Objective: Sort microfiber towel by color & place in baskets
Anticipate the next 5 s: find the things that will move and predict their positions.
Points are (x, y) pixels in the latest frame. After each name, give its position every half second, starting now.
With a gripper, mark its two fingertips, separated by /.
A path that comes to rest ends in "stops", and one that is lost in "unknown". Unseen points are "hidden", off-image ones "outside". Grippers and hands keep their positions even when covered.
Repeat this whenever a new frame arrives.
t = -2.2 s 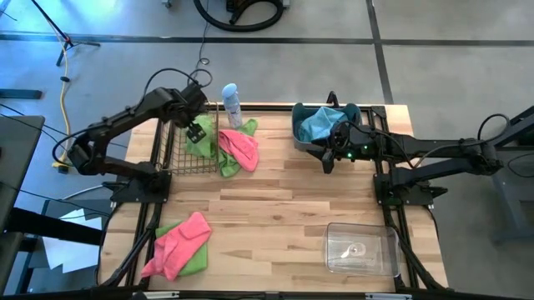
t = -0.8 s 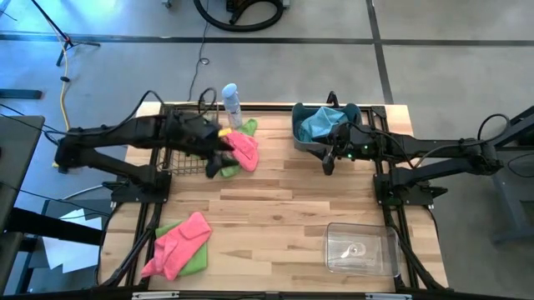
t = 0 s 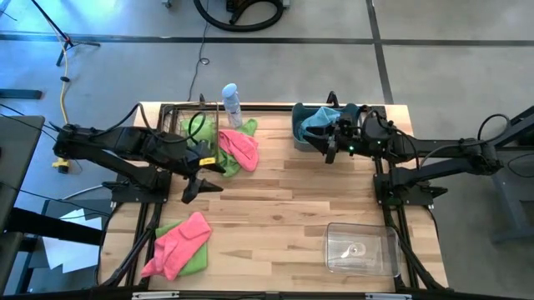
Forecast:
pink microfiber towel: (178, 246) (178, 246) (178, 246) (178, 246) (177, 246) (187, 226) (217, 201) (251, 207) (266, 213) (270, 217) (270, 218)
robot's left gripper: (225, 173)/(223, 189) (207, 194)/(212, 207) (190, 217)/(200, 230) (185, 222)/(194, 235) (191, 223)/(193, 227) (193, 217)/(193, 217) (218, 172)/(218, 172) (264, 181)/(264, 181) (271, 200)/(271, 200) (272, 216)/(272, 217) (273, 203)/(273, 213)
robot's right gripper: (303, 136)/(306, 129) (302, 149)/(304, 140) (303, 153)/(305, 144) (303, 150)/(306, 141) (303, 147)/(307, 139) stops

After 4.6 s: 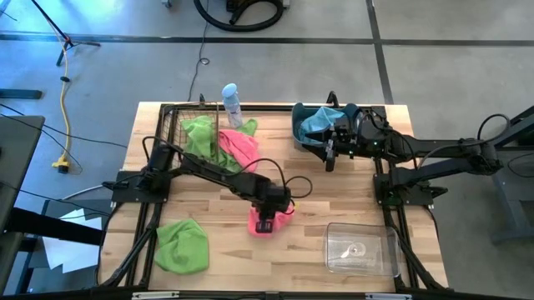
pink microfiber towel: (270, 218) (270, 218) (270, 217) (268, 216) (265, 208) (256, 177) (240, 137) (238, 142) (242, 148) (245, 150) (248, 150)
robot's left gripper: (273, 215)/(273, 216) (272, 199)/(272, 211) (271, 196)/(272, 210) (263, 199)/(266, 211) (262, 203)/(262, 203) (253, 174)/(253, 175) (228, 136)/(228, 136) (231, 147)/(231, 147) (236, 151)/(236, 151) (240, 154)/(240, 154) (242, 153)/(242, 153)
robot's right gripper: (302, 145)/(305, 136) (302, 145)/(305, 136) (302, 144)/(305, 136) (302, 143)/(305, 135) (302, 144)/(305, 135) (303, 142)/(306, 133) (306, 135)/(306, 126) (307, 135)/(306, 126) (289, 148)/(289, 138) (270, 153)/(271, 141) (262, 159)/(264, 142)

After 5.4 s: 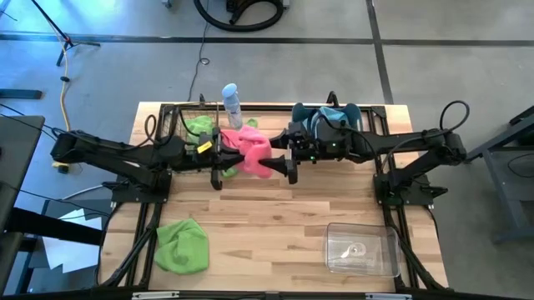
pink microfiber towel: (254, 152) (258, 156) (259, 158) (261, 160) (291, 186) (321, 211) (351, 237) (376, 257) (367, 257) (361, 254) (357, 251)
robot's left gripper: (249, 155)/(249, 155) (253, 160)/(253, 160) (254, 157)/(254, 161) (253, 153)/(253, 163) (225, 146)/(227, 156) (221, 144)/(224, 153) (227, 149)/(231, 158) stops
robot's right gripper: (260, 163)/(261, 147) (257, 170)/(256, 153) (257, 167)/(256, 157) (257, 162)/(257, 162) (277, 160)/(277, 160) (315, 174)/(315, 174) (343, 232)/(343, 232) (365, 249)/(366, 249) (357, 248)/(357, 248) (351, 247)/(351, 247) (350, 247)/(351, 246)

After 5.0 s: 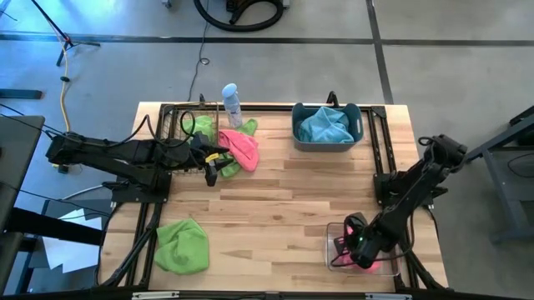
robot's left gripper: (230, 151)/(233, 160) (230, 151)/(233, 159) (230, 151)/(233, 159) (230, 151)/(233, 159) (230, 151)/(234, 159) (233, 147)/(236, 155) (234, 132)/(234, 141) (238, 137)/(240, 148) (251, 127)/(257, 135) (243, 126)/(248, 134) (240, 136)/(243, 145)
robot's right gripper: (350, 247)/(351, 246) (348, 248)/(353, 247) (346, 253)/(360, 249) (351, 255)/(363, 253) (323, 211)/(330, 210) (299, 164)/(300, 156) (304, 136)/(303, 124) (304, 131)/(303, 121) (304, 123)/(305, 113) (300, 131)/(301, 121) (300, 132)/(301, 123)

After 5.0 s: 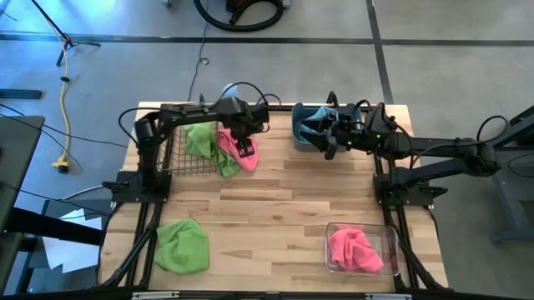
pink microfiber towel: (239, 148) (239, 148) (239, 148) (241, 140) (250, 139) (262, 160) (267, 180) (273, 200) (268, 195) (263, 191) (268, 201)
robot's left gripper: (240, 136)/(243, 145) (238, 138)/(240, 146) (238, 142)/(238, 143) (237, 128)/(237, 128) (241, 114)/(241, 114) (259, 146)/(259, 146) (267, 183)/(267, 183) (259, 188)/(259, 188) (258, 173)/(258, 173) (263, 182)/(263, 182) (274, 200)/(274, 200)

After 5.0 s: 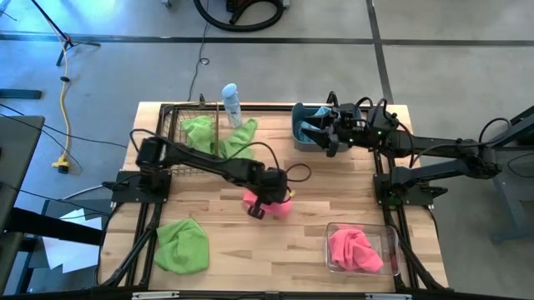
pink microfiber towel: (268, 201) (268, 199) (268, 198) (268, 197) (268, 198) (268, 200) (270, 200) (267, 196) (264, 159) (247, 125) (254, 132)
robot's left gripper: (274, 200)/(274, 200) (272, 198)/(272, 199) (268, 187)/(268, 196) (263, 174)/(263, 188) (263, 178)/(263, 193) (263, 181)/(263, 196) (262, 186)/(263, 193) (261, 185)/(261, 185) (257, 144)/(257, 144) (233, 119)/(233, 119) (246, 127)/(246, 127)
robot's right gripper: (302, 129)/(303, 120) (301, 131)/(303, 121) (301, 131)/(303, 121) (301, 131)/(303, 121) (301, 131)/(303, 121) (301, 131)/(303, 120) (301, 130)/(303, 120) (301, 130)/(303, 120) (302, 127)/(304, 117) (304, 123)/(305, 114) (290, 133)/(290, 120)

